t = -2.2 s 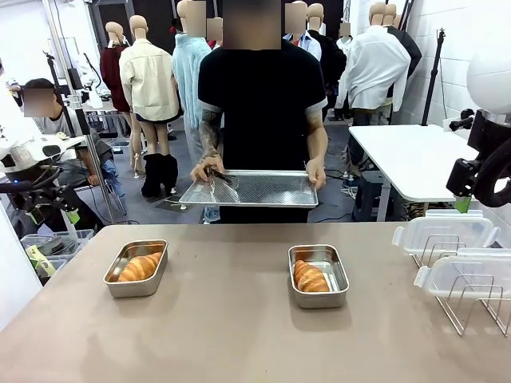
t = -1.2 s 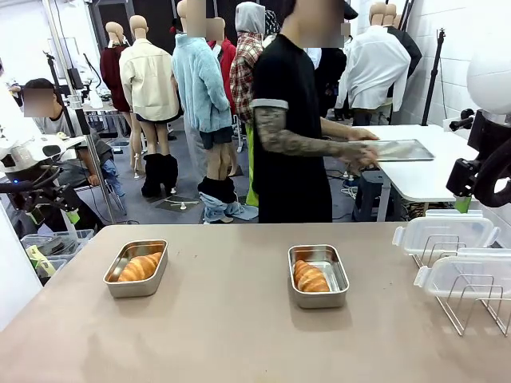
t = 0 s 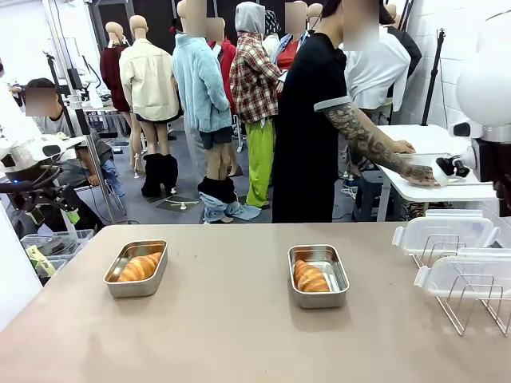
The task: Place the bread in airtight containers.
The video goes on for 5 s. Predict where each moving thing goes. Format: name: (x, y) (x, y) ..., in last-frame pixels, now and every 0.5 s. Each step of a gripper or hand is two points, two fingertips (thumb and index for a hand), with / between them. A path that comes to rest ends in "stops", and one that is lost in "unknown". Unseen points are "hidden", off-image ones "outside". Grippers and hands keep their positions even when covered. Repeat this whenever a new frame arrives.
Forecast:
hand on the left: (439, 173)/(440, 184) (325, 205)/(321, 217) (243, 219)/(238, 229) (213, 221)/(209, 231) (219, 221)/(215, 231) (225, 222)/(221, 232) stops
hand on the right: (404, 150)/(415, 152) (359, 172)/(375, 163) (323, 209)/(328, 216) (299, 220)/(304, 228) (304, 220)/(309, 228) (310, 220)/(314, 228) stops
robot's right gripper: (509, 218)/outside (484, 213)/outside (486, 213)/outside (493, 222)/outside (491, 235)/outside (482, 239)/(502, 266) (471, 250)/(489, 276) (472, 258)/(483, 274) (474, 263)/(476, 266) stops

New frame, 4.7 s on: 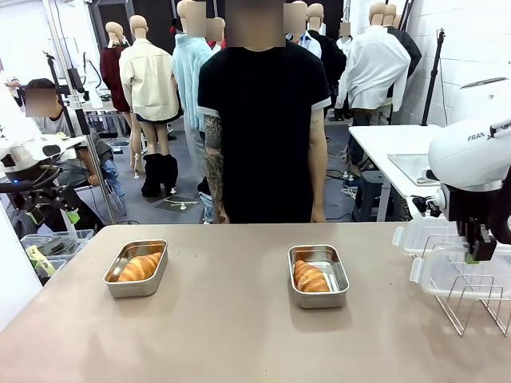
clear plastic lid: (470, 271) (467, 262) (453, 229) (424, 190) (390, 169) (357, 147) (341, 141) (325, 140) (295, 140) (266, 154) (237, 169)
hand on the left: (228, 222)/(224, 232) (228, 222)/(224, 232) (228, 222)/(224, 232) (240, 212)/(239, 221) (267, 187)/(274, 193) (295, 162)/(309, 166) (305, 152)/(322, 156) (294, 149)/(309, 162) (271, 146)/(282, 170) (246, 156)/(259, 173) (222, 166)/(236, 175)
hand on the right: (313, 221)/(318, 230) (313, 221)/(318, 230) (313, 221)/(318, 230) (318, 210)/(326, 218) (332, 182)/(347, 188) (346, 155)/(367, 158) (351, 145)/(374, 147) (339, 135)/(352, 143) (313, 127)/(310, 140) (286, 146)/(281, 156) (259, 165)/(253, 173)
robot's right gripper: (472, 263)/(473, 265) (471, 262)/(473, 264) (460, 222)/(462, 226) (411, 165)/(414, 168) (355, 133)/(357, 136) (339, 135)/(340, 138) (340, 133)/(341, 136) (349, 121)/(357, 137) (405, 145)/(419, 171) (445, 174)/(464, 195) (446, 175)/(466, 196)

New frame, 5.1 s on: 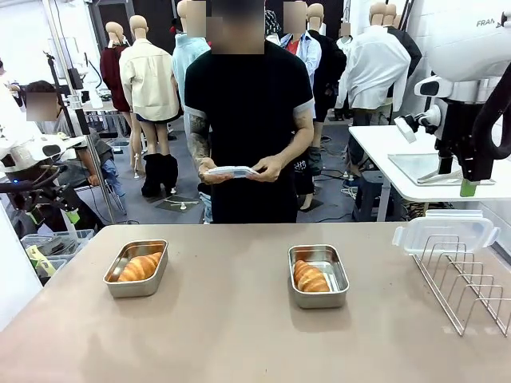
clear plastic lid: (232, 172) (260, 187) (290, 211) (318, 266) stops
hand on the left: (217, 168)/(232, 176) (243, 182)/(243, 192) (269, 205)/(257, 217) (295, 259)/(279, 268) (296, 261)/(279, 272) (295, 261)/(284, 277) (310, 264)/(305, 288) (329, 260)/(324, 289) (312, 241)/(299, 265) (269, 233)/(260, 251) (226, 224)/(220, 236)
hand on the right: (254, 168)/(248, 176) (281, 180)/(284, 191) (308, 202)/(321, 212) (333, 255)/(353, 256) (334, 257)/(355, 265) (334, 256)/(351, 268) (330, 250)/(340, 263) (321, 243)/(329, 251) (318, 242)/(326, 250) (309, 234)/(316, 242) (300, 225)/(306, 234)

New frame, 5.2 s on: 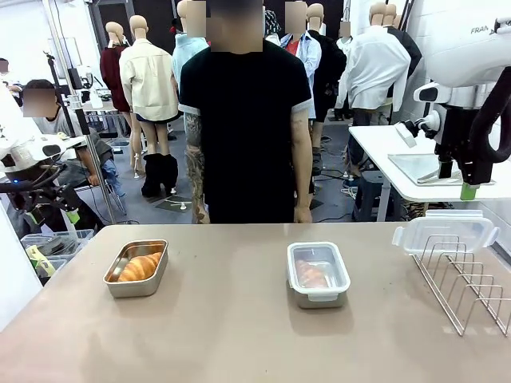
clear plastic lid: (446, 234) (446, 234) (446, 234) (446, 234) (446, 234) (445, 233) (443, 231) (441, 229) (438, 223) (435, 218) (420, 197)
hand on the left: (208, 221)/(204, 231) (213, 221)/(209, 231) (226, 221)/(221, 231) (233, 221)/(228, 231) (234, 221)/(229, 231) (235, 221)/(229, 231) (235, 221)/(229, 231) (235, 221)/(229, 231) (234, 221)/(228, 231) (233, 221)/(228, 231) (240, 217)/(238, 227)
hand on the right: (296, 222)/(302, 231) (302, 221)/(307, 229) (312, 220)/(317, 229) (318, 220)/(322, 229) (319, 220)/(324, 229) (319, 220)/(324, 229) (319, 220)/(324, 229) (319, 220)/(324, 229) (318, 220)/(323, 229) (317, 220)/(322, 229) (322, 220)/(328, 228)
robot's right gripper: (446, 179)/(466, 199) (445, 179)/(465, 199) (438, 198)/(455, 218) (436, 196)/(454, 217) (433, 204)/(449, 223) (430, 210)/(445, 226) (429, 214)/(442, 226) (432, 220)/(436, 224) (430, 216)/(432, 218) (430, 217)/(431, 219) (423, 188)/(425, 190)

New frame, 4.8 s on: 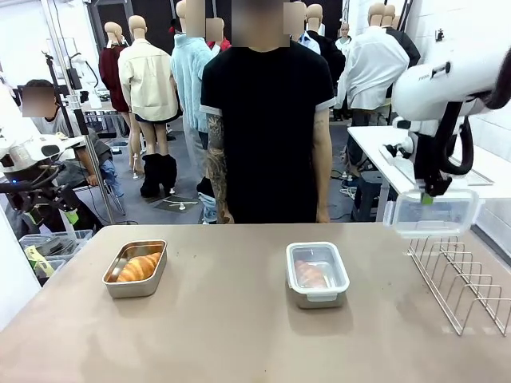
clear plastic lid: (433, 212) (400, 173) (356, 147) (339, 146) (337, 146) (331, 161) (280, 159) (239, 154) (228, 158) (184, 196) (140, 237)
hand on the left: (232, 221)/(228, 231) (252, 210)/(253, 219) (293, 171)/(300, 196) (306, 158)/(323, 164) (306, 157)/(325, 157) (307, 171)/(320, 191) (265, 157)/(268, 171) (217, 149)/(234, 161) (208, 150)/(229, 164) (166, 189)/(167, 199) (124, 232)/(104, 238)
hand on the right: (317, 220)/(322, 229) (329, 220)/(337, 226) (347, 176)/(363, 185) (347, 149)/(368, 155) (345, 146)/(367, 150) (339, 152)/(348, 160) (295, 144)/(291, 162) (265, 149)/(253, 165) (255, 150)/(246, 172) (208, 189)/(211, 205) (161, 231)/(175, 239)
robot's right gripper: (427, 205)/(429, 207) (407, 163)/(409, 165) (355, 137)/(357, 140) (335, 139)/(337, 141) (335, 138)/(338, 141) (339, 132)/(350, 144) (394, 134)/(418, 153) (443, 172)/(468, 188) stops

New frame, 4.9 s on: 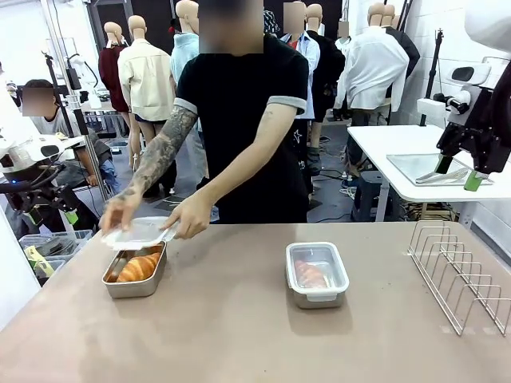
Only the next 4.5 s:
clear plastic lid: (141, 233) (136, 252) (134, 260) stops
hand on the left: (125, 228)/(105, 234) (120, 247)/(99, 255) (117, 255)/(100, 263) (120, 253)/(108, 260) (133, 242)/(119, 253) (148, 234)/(129, 244) (176, 228)/(160, 235) (205, 222)/(199, 231) (210, 222)/(205, 231) (211, 222)/(206, 231)
hand on the right: (162, 228)/(176, 236) (156, 245)/(172, 252) (153, 253)/(168, 263) (150, 257)/(160, 271) (133, 264)/(139, 284) (131, 259)/(134, 281) (203, 235)/(207, 250) (297, 218)/(304, 226) stops

